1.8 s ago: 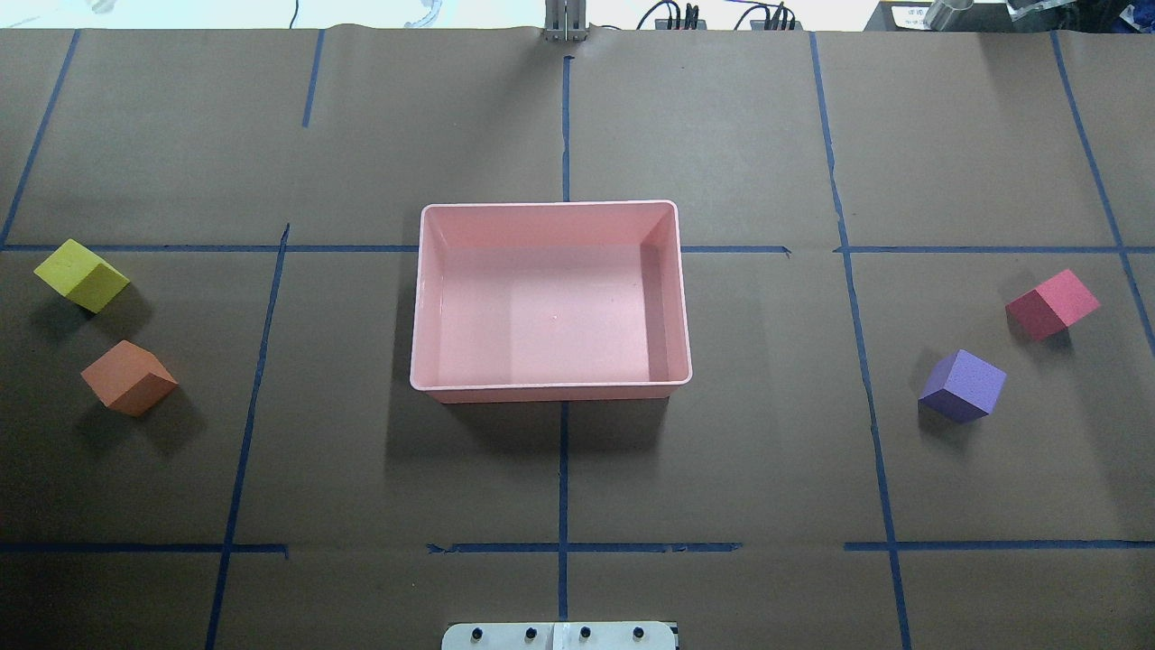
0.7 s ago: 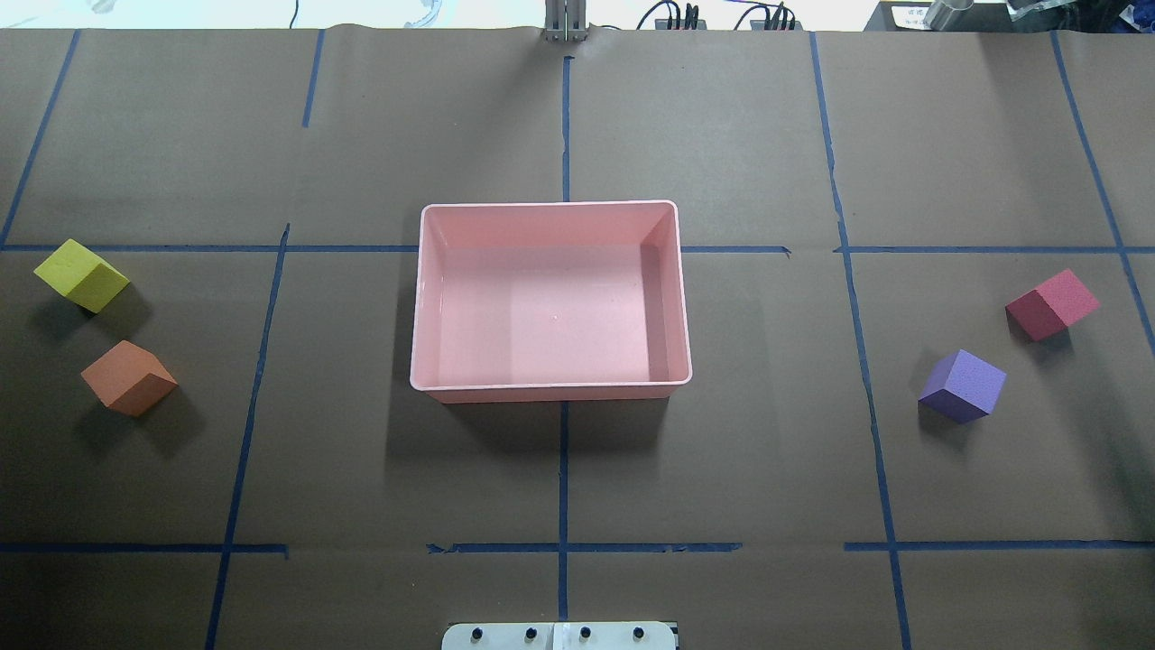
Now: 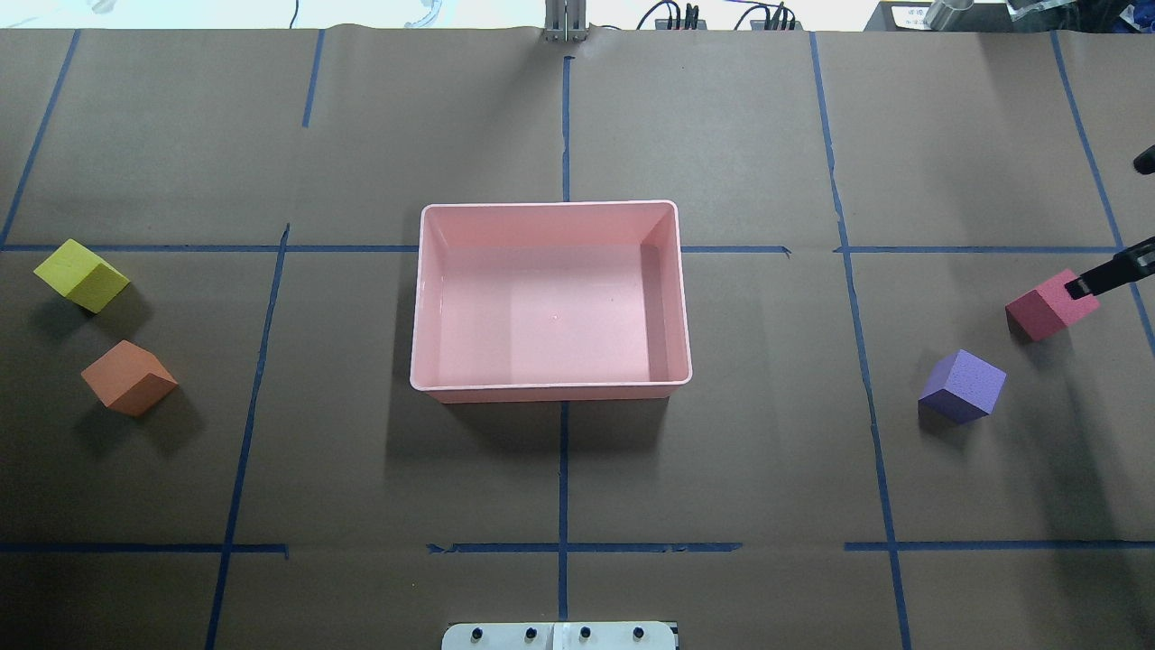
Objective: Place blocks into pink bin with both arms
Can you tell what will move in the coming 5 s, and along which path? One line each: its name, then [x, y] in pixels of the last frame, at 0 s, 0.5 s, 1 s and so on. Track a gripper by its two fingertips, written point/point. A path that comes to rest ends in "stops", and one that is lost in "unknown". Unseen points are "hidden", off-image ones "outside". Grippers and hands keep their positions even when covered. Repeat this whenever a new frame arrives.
red block: [1052, 305] [1052, 305] [1052, 305] [1051, 305] [1041, 292] [966, 219] [753, 242] [631, 288] stops
robot's right gripper: [1062, 297]/[1114, 272] [1053, 300]/[1105, 275] [1050, 303]/[1101, 278] [1035, 320]/[1084, 294] [1020, 296]/[1053, 279] [938, 228]/[980, 216] [720, 239]/[769, 240] [592, 257]/[650, 264] [602, 235]/[680, 241] [764, 181]/[839, 174] [998, 180]/[1061, 153]

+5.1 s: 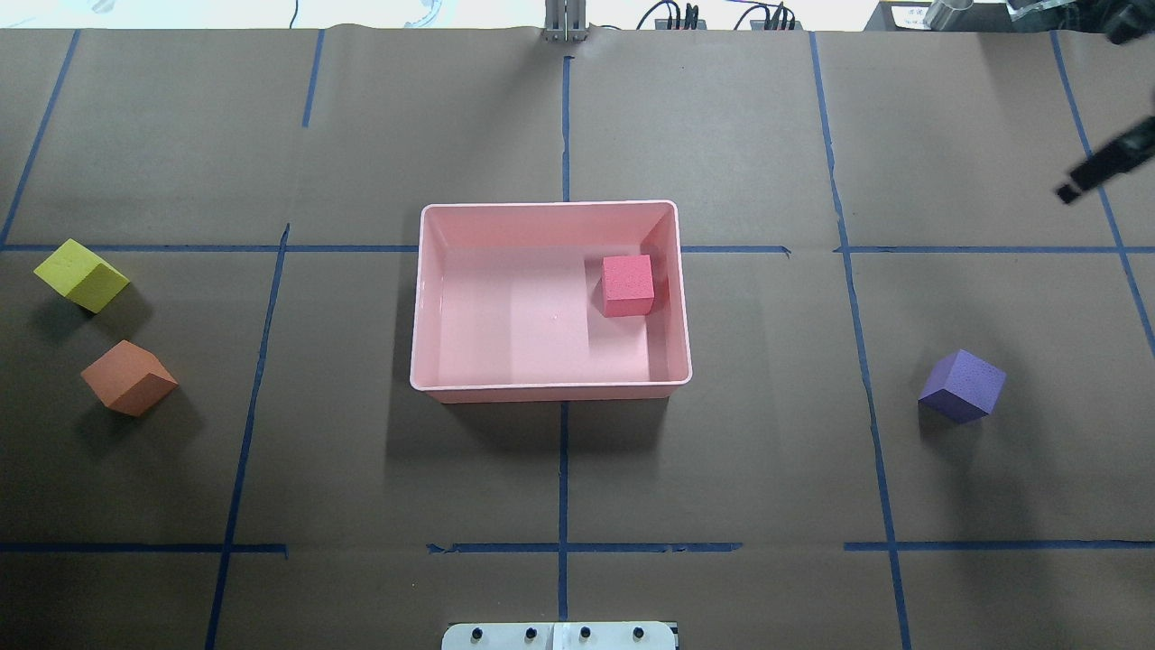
yellow block: [81, 274] [81, 274] [81, 274] [81, 274] [81, 274] [81, 274] [84, 276] [110, 262] [162, 218] [249, 159] [368, 172]
robot's left gripper: outside outside/[30, 282] [29, 240]/[73, 274] [51, 248]/[94, 282] [49, 249]/[92, 283] [45, 251]/[89, 285] [55, 269]/[98, 302] [84, 273]/[113, 295] [143, 221]/[171, 239] [259, 161]/[294, 170] [395, 205]/[439, 208]
robot's right gripper: [1059, 195]/[1119, 164] outside outside outside outside outside outside outside outside outside outside

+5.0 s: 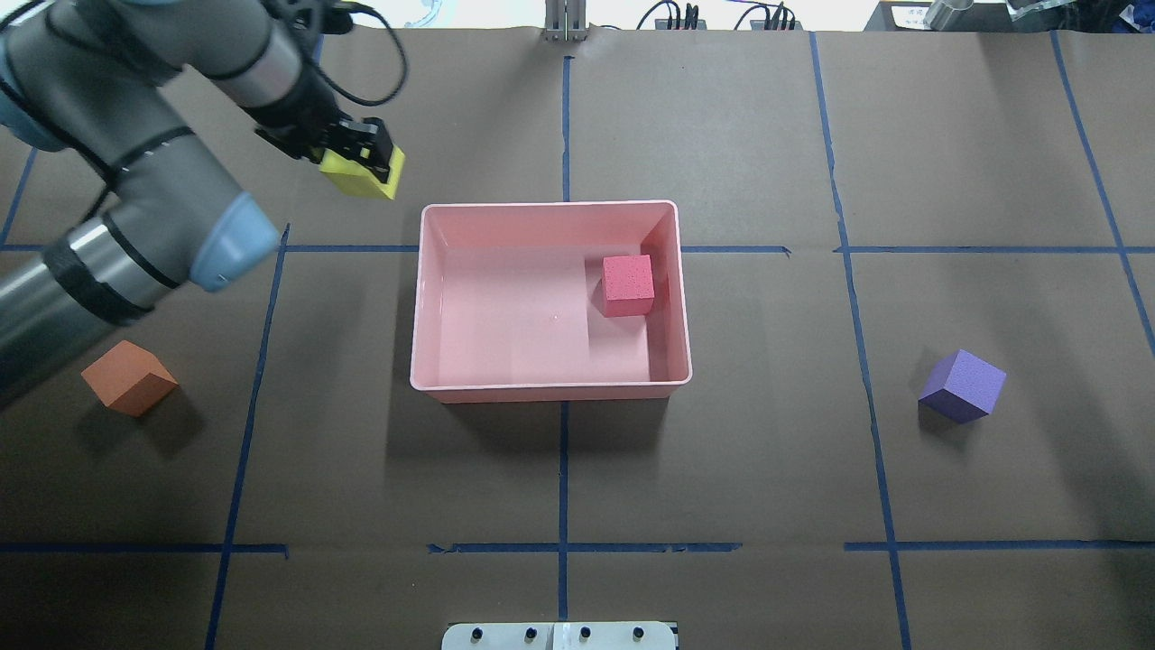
yellow block: [363, 166] [439, 259] [464, 289] stops
purple block: [962, 386] [962, 386] [962, 386] [962, 386] [962, 386] [959, 385] [951, 382] [942, 378] [868, 337] [734, 333] [664, 351]
robot's left gripper: [389, 200]/[433, 204] [420, 244]/[489, 246] [367, 250]/[437, 268] [288, 220]/[349, 255] [222, 199]/[276, 240] [219, 198]/[272, 240] [219, 198]/[272, 240] [219, 199]/[273, 240] [178, 218]/[234, 258] [82, 250]/[139, 288] [68, 252]/[125, 289]
robot's right gripper: outside outside [1153, 261]/outside [1032, 302]/[1071, 256] [984, 361]/[1020, 311] [972, 392]/[1005, 343] [960, 416]/[990, 369] [939, 406]/[960, 375] [852, 364]/[886, 343] [700, 344]/[750, 340] [627, 368]/[681, 371]

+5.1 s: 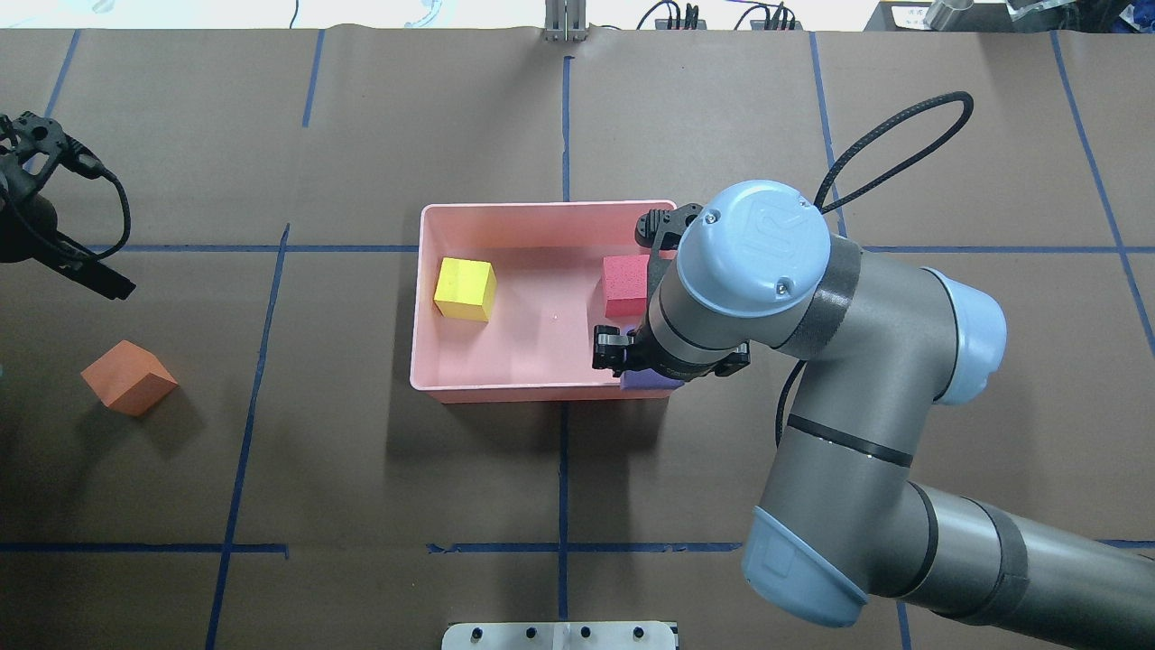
purple block: [652, 358] [637, 341] stops
orange block: [128, 377] [128, 377] [128, 377] [128, 377] [128, 377] [129, 377] [147, 365] [165, 354] [188, 331] [307, 316] [451, 313]
robot's left gripper: [68, 251]/[125, 289] [66, 253]/[124, 290] [48, 267]/[105, 305] [43, 291]/[92, 334] [78, 326]/[122, 368] [88, 345]/[131, 387] [107, 362]/[148, 401] [144, 372]/[173, 399] [210, 294]/[244, 314] [337, 255]/[384, 265] [415, 294]/[479, 302]
robot's right gripper: [621, 370]/[683, 373] [623, 350]/[701, 353] [683, 310]/[764, 307] [805, 295]/[884, 276] [904, 294]/[980, 268] [920, 295]/[996, 269] [924, 298]/[1000, 272] [927, 299]/[1002, 273] [944, 295]/[1019, 269] [1027, 281]/[1096, 250] [1058, 278]/[1125, 247]

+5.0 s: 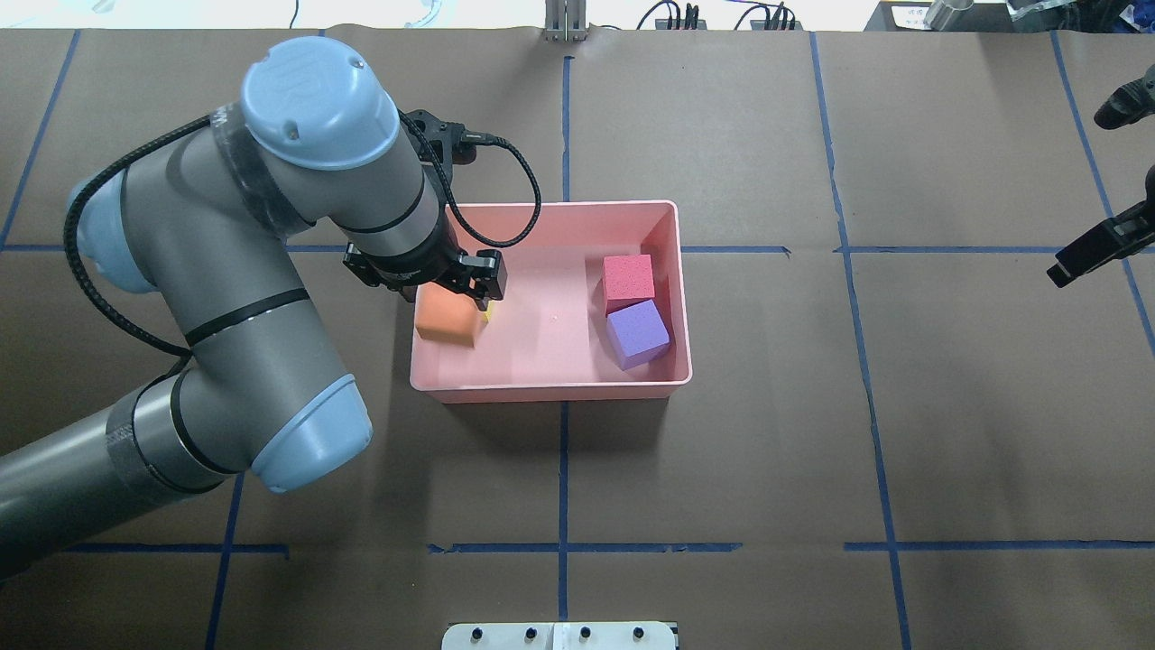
orange block: [449, 312] [467, 329] stops
robot's left gripper: [416, 293]/[476, 301] [380, 296]/[460, 306] [250, 226]/[324, 255] [9, 145]/[73, 183] outside outside outside stops
robot's right gripper: [1057, 279]/[1125, 248] [1068, 276]/[1136, 245] outside outside outside outside outside stops

